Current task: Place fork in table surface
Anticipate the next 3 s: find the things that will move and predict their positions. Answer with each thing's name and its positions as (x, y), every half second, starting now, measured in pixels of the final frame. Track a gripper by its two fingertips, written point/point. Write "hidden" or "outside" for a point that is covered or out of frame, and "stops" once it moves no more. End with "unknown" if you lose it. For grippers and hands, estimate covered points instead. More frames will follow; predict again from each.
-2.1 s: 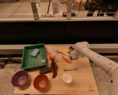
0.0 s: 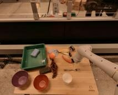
robot's right gripper: (74, 68)/(71, 58) (74, 71)/(71, 60) (74, 72)/(70, 61) (74, 73)/(71, 62) (74, 72)/(71, 63) (72, 70)/(71, 65) (72, 69)/(71, 66)

